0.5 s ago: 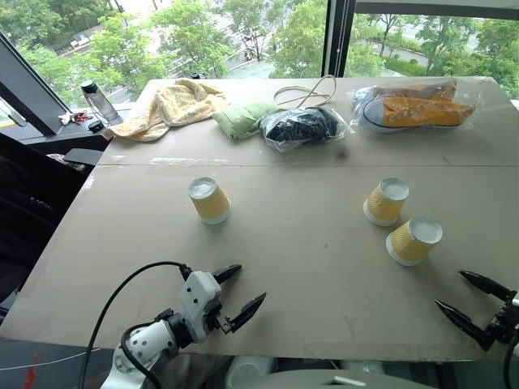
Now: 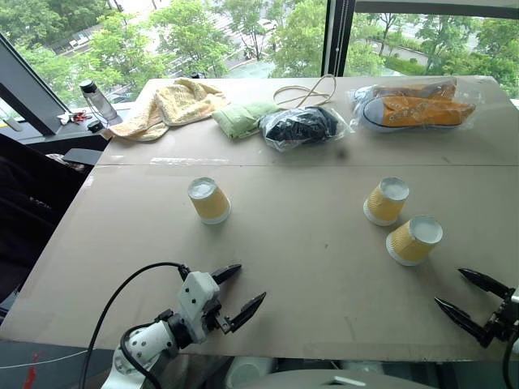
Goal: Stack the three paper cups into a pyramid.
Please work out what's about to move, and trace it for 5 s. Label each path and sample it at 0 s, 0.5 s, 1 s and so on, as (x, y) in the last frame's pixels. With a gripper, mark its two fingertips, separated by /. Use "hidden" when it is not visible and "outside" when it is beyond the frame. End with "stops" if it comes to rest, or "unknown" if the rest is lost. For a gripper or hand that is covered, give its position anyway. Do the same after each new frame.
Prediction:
yellow paper cup: (414, 241) (411, 239) (408, 237) (406, 236) (405, 235) (322, 215) (313, 205) (307, 199) (304, 199) stops
yellow paper cup: (385, 202) (382, 200) (380, 199) (378, 198) (378, 198) (376, 197) (376, 197) (375, 197) (371, 194) (359, 198) (346, 201)
yellow paper cup: (210, 201) (207, 201) (204, 201) (202, 201) (202, 201) (200, 201) (198, 201) stops
left gripper: (242, 264)/(266, 293) (251, 245)/(267, 281) (261, 226)/(269, 270) (269, 216)/(270, 267) (269, 216)/(270, 267) (243, 196)/(253, 240) (234, 192)/(248, 231) (235, 185)/(250, 223) (259, 171)/(272, 214) (252, 176)/(265, 217) (246, 180)/(258, 221)
right gripper: (457, 269)/(434, 297) (446, 248)/(422, 275) (436, 226)/(410, 253) (425, 211)/(398, 238) (422, 215)/(400, 233) (333, 193)/(314, 214) (324, 180)/(301, 206) (338, 169)/(310, 197) (401, 169)/(366, 188) (382, 174)/(352, 192) (363, 179)/(338, 196)

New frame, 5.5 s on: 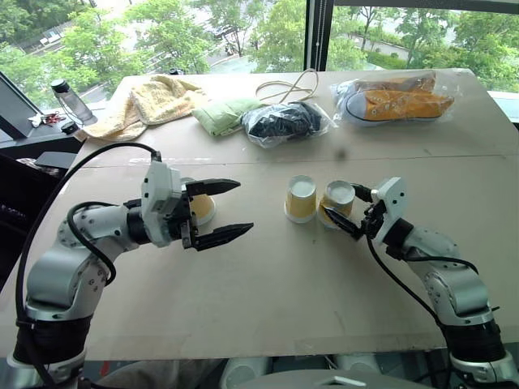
yellow paper cup: (195, 201) (197, 199) (199, 198) (200, 197) (201, 196) (201, 195) (234, 153) (328, 164) (332, 169) (328, 173) (328, 173)
left gripper: (241, 184)/(254, 224) (205, 188)/(230, 213) (170, 193)/(207, 203) (154, 193)/(196, 195) (172, 181)/(210, 187) (181, 180)/(208, 182) (214, 134)/(243, 139) (329, 134)/(342, 159) (336, 141)/(347, 165) (330, 145)/(341, 169) (324, 144)/(340, 180)
right gripper: (345, 182)/(322, 207) (350, 184)/(332, 216) (355, 185)/(342, 225) (360, 186)/(349, 231) (362, 189)/(351, 234) (363, 188)/(352, 234) (388, 179)/(373, 222) (414, 182)/(395, 221) stops

